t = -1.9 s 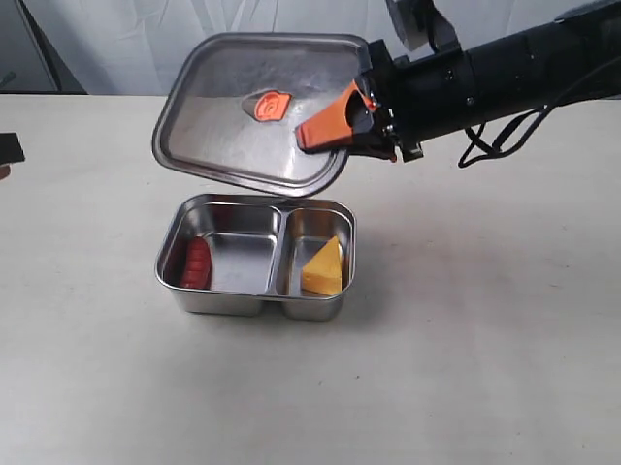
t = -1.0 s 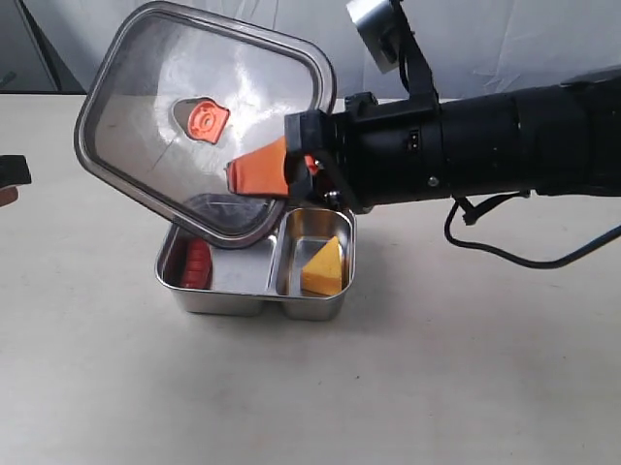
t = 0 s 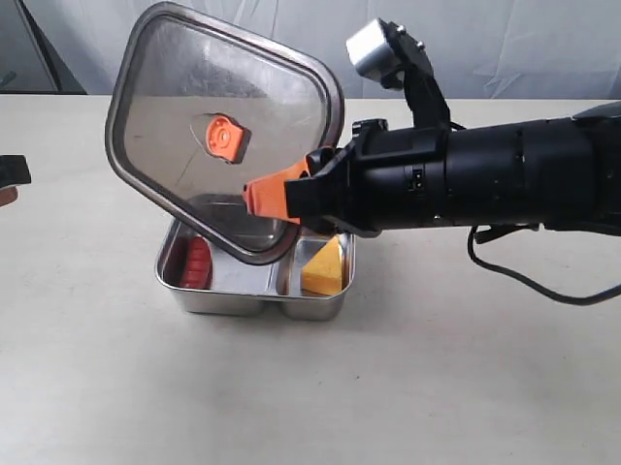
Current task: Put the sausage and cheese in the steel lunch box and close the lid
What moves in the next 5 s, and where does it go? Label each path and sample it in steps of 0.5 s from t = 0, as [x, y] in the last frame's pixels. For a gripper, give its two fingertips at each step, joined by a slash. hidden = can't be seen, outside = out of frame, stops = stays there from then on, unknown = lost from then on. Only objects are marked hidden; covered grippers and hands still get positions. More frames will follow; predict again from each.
transparent lid with orange valve: [225, 134] [235, 113] [245, 91] [251, 134] [256, 193] [256, 216] [250, 229] [248, 232] stops
robot's left gripper: outside outside outside outside outside outside outside [84, 184]/[84, 184] [102, 173]/[103, 172] [151, 167]/[151, 166] [180, 193]/[180, 193]
robot's right gripper: [244, 199]/[254, 197] [299, 170]/[313, 167] [270, 135]/[280, 134] [317, 172]/[322, 178] [279, 237]/[284, 242] [292, 239]/[297, 245] [291, 261]/[296, 267] stops

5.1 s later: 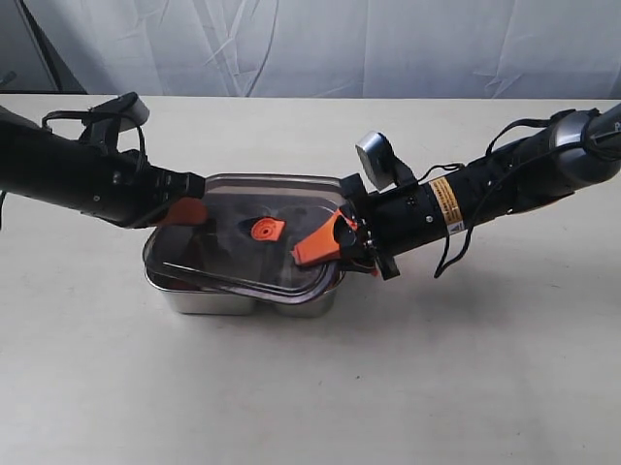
transparent lid with orange valve: [249, 235] [255, 229] [275, 221] [278, 223] [278, 222] [276, 220] [286, 208] [290, 175] [248, 185] [240, 202] [244, 217]
robot's left gripper: [179, 196]/[179, 196] [178, 197]/[178, 197] [176, 206]/[177, 206] [180, 190]/[180, 190] [179, 159]/[180, 159] [184, 163]/[184, 163] [172, 146]/[172, 146] [138, 108]/[139, 107] [134, 104]/[135, 104] [135, 105]/[136, 105] [166, 164]/[167, 164]
robot's right gripper: [291, 262]/[296, 268] [290, 242]/[311, 268] [324, 204]/[345, 231] [325, 204]/[345, 231] [326, 204]/[347, 231] [336, 214]/[342, 220] [352, 197]/[356, 204] [349, 161]/[353, 170] [301, 170]/[305, 179] [303, 198]/[307, 207] [308, 222]/[313, 230]

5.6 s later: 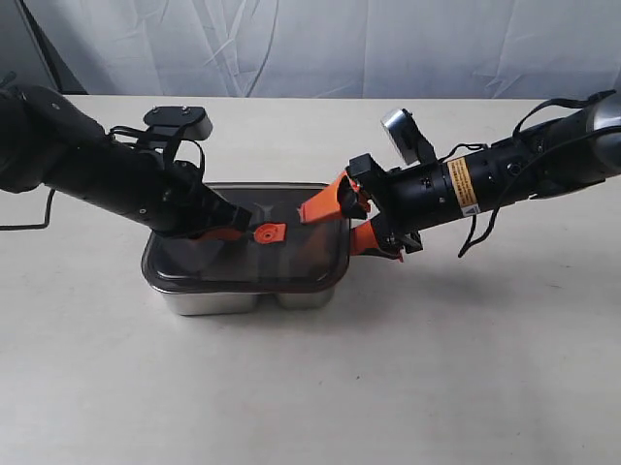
robot's left gripper: [214, 217]/[214, 217] [215, 218]/[215, 218] [215, 217]/[215, 217] [214, 214]/[215, 214] [200, 183]/[200, 183] [178, 154]/[178, 154] [100, 99]/[101, 99] [82, 156]/[82, 156] [81, 169]/[82, 169] [81, 169]/[82, 169] [26, 211]/[26, 211]
robot's right gripper: [306, 222]/[335, 249] [341, 208]/[362, 225] [353, 204]/[353, 204] [291, 243]/[292, 243] [285, 222]/[286, 222] [310, 162]/[310, 162] [376, 173]/[377, 173] [369, 210]/[369, 210] [345, 204]/[345, 204] [336, 202]/[337, 202] [358, 193]/[358, 193]

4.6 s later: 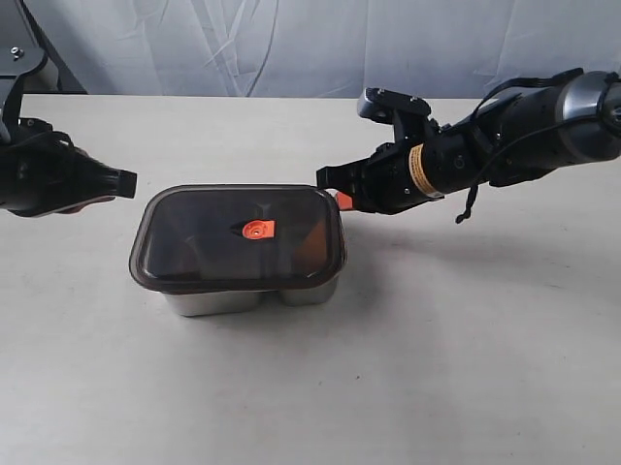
robot's left gripper: [81, 170]/[81, 170] [41, 223]/[41, 222] [119, 250]/[119, 250] [116, 257]/[117, 257] [85, 214]/[85, 214] [141, 227]/[141, 227] [154, 265]/[155, 265] [161, 252]/[162, 252] [163, 250]/[163, 251] stops
robot's right gripper: [337, 202]/[337, 202] [349, 197]/[350, 197] [277, 223]/[277, 223] [280, 228]/[281, 228] [278, 207]/[278, 207] [275, 223]/[275, 223] [290, 253]/[290, 253] [290, 256]/[290, 256] [291, 256]/[291, 256] [314, 261]/[314, 261] [320, 284]/[321, 284]

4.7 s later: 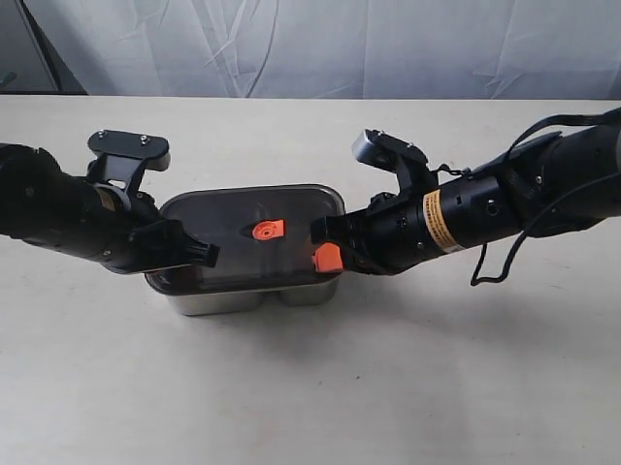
robot's left gripper: [164, 248]/[164, 248] [165, 244]/[166, 244] [115, 175]/[116, 175] outside outside outside outside outside stops
robot's right gripper: [323, 268]/[323, 268] [323, 273]/[324, 273] [345, 184]/[345, 184] [400, 248]/[400, 248] [408, 335]/[408, 335] [407, 336]/[407, 336] [407, 336]/[407, 336] [406, 337]/[406, 337] [452, 276]/[452, 276] outside outside

